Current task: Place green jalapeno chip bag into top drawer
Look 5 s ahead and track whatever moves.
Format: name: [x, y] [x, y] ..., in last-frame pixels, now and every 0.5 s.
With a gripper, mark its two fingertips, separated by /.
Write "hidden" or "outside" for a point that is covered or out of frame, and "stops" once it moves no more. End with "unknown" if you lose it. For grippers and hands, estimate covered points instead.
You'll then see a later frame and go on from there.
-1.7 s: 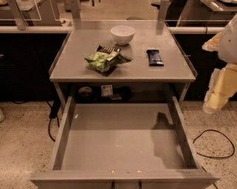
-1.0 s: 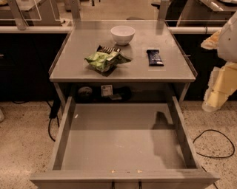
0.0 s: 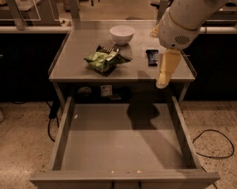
green jalapeno chip bag: [107, 61] [107, 61] [107, 61] [107, 61] [107, 61] [107, 61] [107, 61] [107, 61] [107, 59] [107, 59] [113, 56]
robot gripper with yellow fingers: [151, 35]/[161, 86] [135, 37]/[147, 85] [126, 39]/[139, 84] [119, 38]/[133, 81] [108, 36]/[124, 77] [101, 38]/[117, 73] [102, 44]/[114, 70] [104, 50]/[111, 65] [106, 54]/[108, 60] [106, 54]/[108, 60] [109, 49]/[111, 55]

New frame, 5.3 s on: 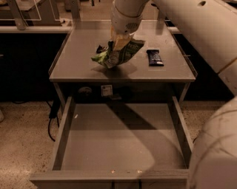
green jalapeno chip bag: [118, 54] [129, 56] [140, 63] [141, 73] [141, 82] [140, 90] [137, 93] [135, 98] [134, 105] [131, 111] [130, 120]
robot gripper with yellow fingers: [112, 44]/[114, 50] [123, 43]/[125, 50] [134, 49]/[136, 58] [136, 62]/[138, 70] [136, 69]/[137, 78] [134, 74]/[135, 83] [131, 79]/[133, 87] [129, 83]/[131, 91] [128, 93]/[130, 100] [126, 100]/[128, 106] [126, 109]/[127, 116]

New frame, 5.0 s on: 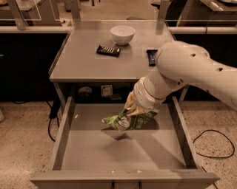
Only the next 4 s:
green jalapeno chip bag: [130, 120] [129, 123] [129, 123] [129, 122] [129, 122] [129, 124] [130, 129] stops
robot gripper with yellow fingers: [126, 109]/[127, 116] [126, 116]/[127, 122] [126, 118]/[128, 125] [127, 120]/[129, 126] [127, 120]/[129, 126] [126, 115]/[132, 131] [124, 99]/[141, 145] [126, 98]/[143, 145] [132, 93]/[149, 145]

